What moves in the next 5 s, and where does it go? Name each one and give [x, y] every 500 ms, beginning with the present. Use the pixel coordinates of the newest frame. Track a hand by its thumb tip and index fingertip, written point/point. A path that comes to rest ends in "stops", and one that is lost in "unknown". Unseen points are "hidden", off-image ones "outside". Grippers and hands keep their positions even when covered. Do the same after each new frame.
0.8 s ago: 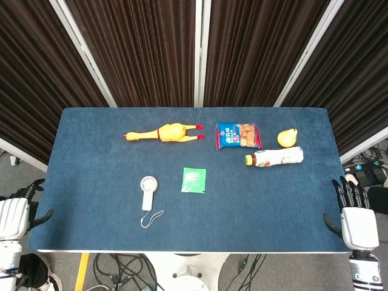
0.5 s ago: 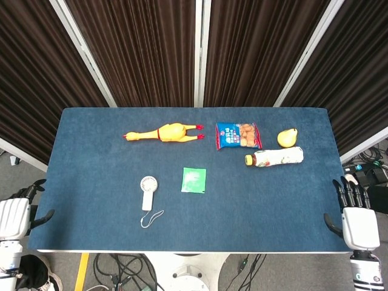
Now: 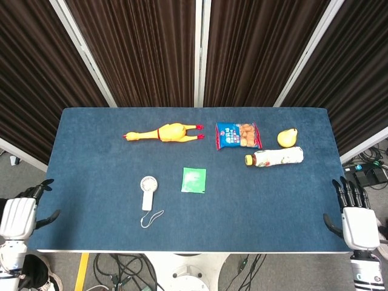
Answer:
left robot hand: [59, 211]/[53, 180] [76, 209]/[79, 184] [100, 213]/[109, 191] [117, 215]/[128, 195] [130, 213]/[141, 194] [133, 213]/[145, 194] [133, 212]/[145, 193] [135, 212]/[147, 193] [135, 213]/[147, 193] [132, 209]/[144, 189] [108, 197]/[114, 177]

